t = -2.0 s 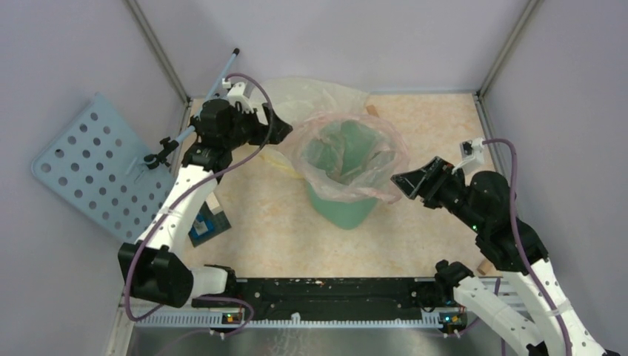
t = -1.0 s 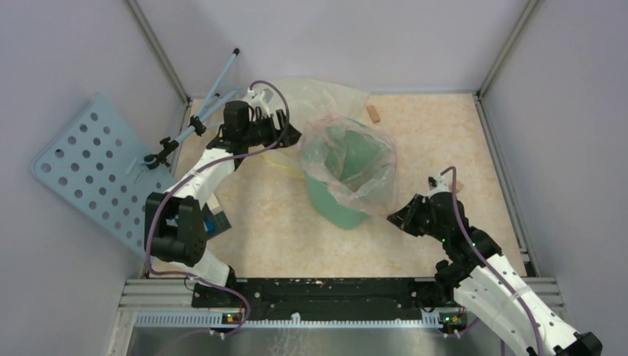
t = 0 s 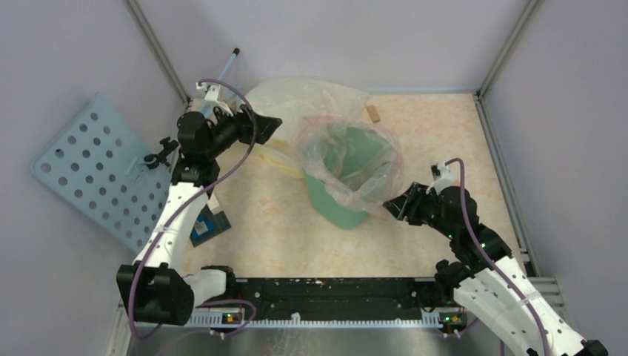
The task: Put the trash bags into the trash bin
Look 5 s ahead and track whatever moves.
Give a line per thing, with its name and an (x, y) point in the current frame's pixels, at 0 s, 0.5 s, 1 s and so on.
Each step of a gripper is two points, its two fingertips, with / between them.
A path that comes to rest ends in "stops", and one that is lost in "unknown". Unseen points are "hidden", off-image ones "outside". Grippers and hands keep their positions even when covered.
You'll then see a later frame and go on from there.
robot's left gripper: (262, 116)/(281, 119) (285, 116)/(302, 121) (290, 121)/(305, 124) (300, 127)/(301, 127) (296, 145)/(297, 145) (298, 147)/(299, 147) (298, 146)/(299, 146) (299, 150)/(300, 150) (298, 150)/(300, 150) (291, 142)/(297, 142) (293, 141)/(293, 141)
robot's right gripper: (385, 202)/(395, 204) (384, 202)/(396, 205) (383, 206)/(395, 210) (380, 206)/(390, 209) (372, 211)/(381, 212) (376, 210)/(383, 211) (384, 205)/(392, 207) (381, 207)/(390, 208) (380, 207)/(390, 209) (391, 201)/(407, 204) (378, 185)/(384, 182)

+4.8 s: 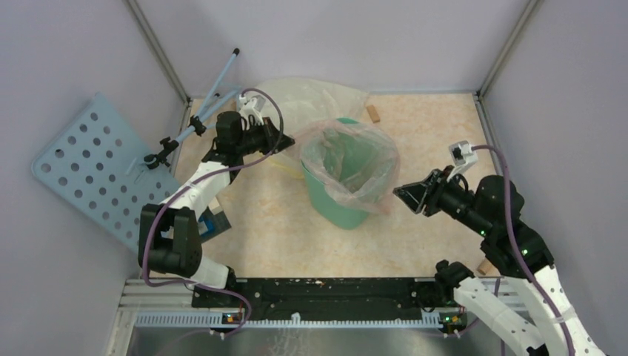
translucent pink trash bag: (349, 164) (348, 164) (347, 164) (346, 165) (345, 166) (346, 166) (347, 165) (348, 165) (344, 170) (338, 176) (331, 182)
green trash bin: (346, 173) (346, 173) (346, 173) (346, 173) (345, 173) (345, 172) (345, 171) (345, 171) (341, 174) (335, 179) (329, 184)
robot's left gripper: (293, 140)/(293, 140) (293, 142)/(293, 142) (293, 142)/(293, 142) (293, 142)/(293, 142) (293, 145)/(293, 145) (293, 145)/(293, 145) (293, 146)/(293, 146) (294, 146)/(294, 146) (300, 151)/(300, 151) (316, 148)/(316, 148) (293, 135)/(306, 134)
robot's right gripper: (394, 187)/(401, 185) (341, 183)/(351, 177) (332, 183)/(338, 179) (323, 192)/(324, 191) (320, 208)/(320, 208) (320, 217)/(327, 209) (349, 174)/(366, 163) (374, 145)/(396, 140) (378, 149)/(390, 148) (353, 185)/(371, 183) (364, 179)/(387, 177)

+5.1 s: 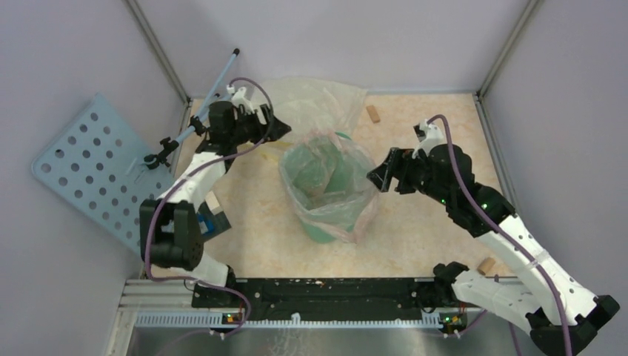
translucent pink trash bag: (330, 184) (330, 184) (330, 184) (329, 184) (329, 184) (329, 184) (334, 180) (338, 176) stops
green trash bin: (328, 185) (328, 185) (328, 185) (328, 185) (328, 185) (328, 185) (332, 182) (337, 179) stops
robot's left gripper: (275, 129)/(291, 127) (253, 156)/(270, 152) (270, 195)/(279, 189) (282, 202)/(285, 196) (283, 196)/(284, 190) (288, 193)/(288, 189) (293, 184)/(293, 184) (298, 164)/(298, 164) stops
robot's right gripper: (369, 173)/(390, 172) (390, 169)/(403, 171) (383, 173)/(389, 176) (377, 171)/(381, 174) (376, 171)/(379, 174) (374, 175)/(376, 177) (379, 179)/(379, 179) (387, 183)/(393, 185) (380, 156)/(394, 152) (363, 160)/(378, 155) (378, 158)/(378, 158)

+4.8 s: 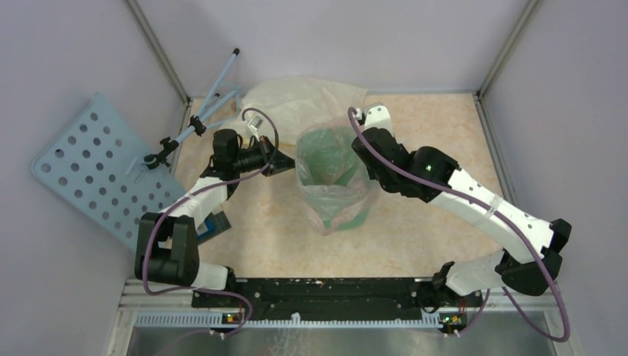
robot's left gripper: (299, 163)/(299, 163) (299, 163)/(299, 163) (299, 164)/(299, 164) (299, 172)/(299, 172) (299, 171)/(299, 171) (299, 170)/(299, 170) (299, 170)/(299, 170) (298, 170)/(298, 170) (297, 174)/(297, 174) (285, 170)/(294, 166) (258, 158)/(279, 156)
robot's right gripper: (376, 158)/(377, 157) (390, 155)/(390, 155) (388, 170)/(388, 170) (388, 184)/(388, 184) (401, 163)/(412, 163) (394, 156)/(408, 157) (387, 171)/(387, 171) (385, 185)/(387, 185) (382, 186)/(382, 186) (392, 175)/(403, 176) (410, 150)/(410, 150)

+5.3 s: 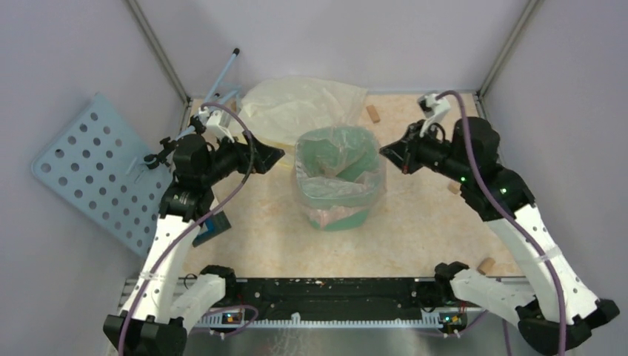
robot's left gripper: (263, 149)/(284, 151) (286, 152)/(307, 157) (285, 154)/(304, 157) (288, 159)/(305, 162) (290, 158)/(304, 161) (289, 158)/(306, 161) (277, 147)/(300, 152) (269, 142)/(294, 148) (272, 146)/(296, 152) (279, 152)/(300, 157) (281, 152)/(300, 156)
robot's right gripper: (380, 149)/(380, 149) (335, 164)/(335, 164) (332, 182)/(332, 182) (340, 195)/(340, 195) (342, 205)/(342, 205) (344, 208)/(344, 208) (342, 210)/(342, 210) (340, 208)/(340, 208) (343, 212)/(343, 212) (335, 219)/(351, 201) (336, 217)/(349, 203)

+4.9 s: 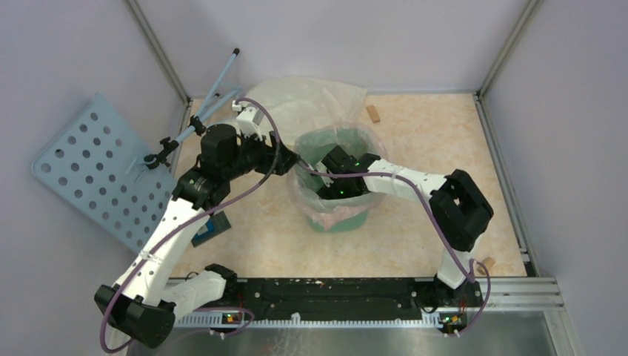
translucent pink trash bag: (338, 174) (337, 174) (337, 174) (337, 174) (337, 174) (336, 173) (327, 166) stops
robot's left gripper: (281, 152)/(300, 156) (271, 149)/(287, 150) (272, 152)/(290, 154) (272, 149)/(293, 152) (279, 148)/(300, 152) (276, 155)/(297, 158) (256, 150)/(281, 153) (273, 135)/(292, 139) (285, 130)/(299, 134) (290, 135)/(301, 137) (295, 133)/(299, 134)
robot's right gripper: (336, 217)/(349, 203) (337, 208)/(342, 203) (329, 185)/(335, 180) (345, 179)/(358, 168) (368, 175)/(389, 169) (374, 166)/(377, 165) (358, 142)/(360, 141) (357, 137)/(379, 127) (372, 169)/(391, 165) (363, 204)/(376, 201) (362, 189)/(373, 192)

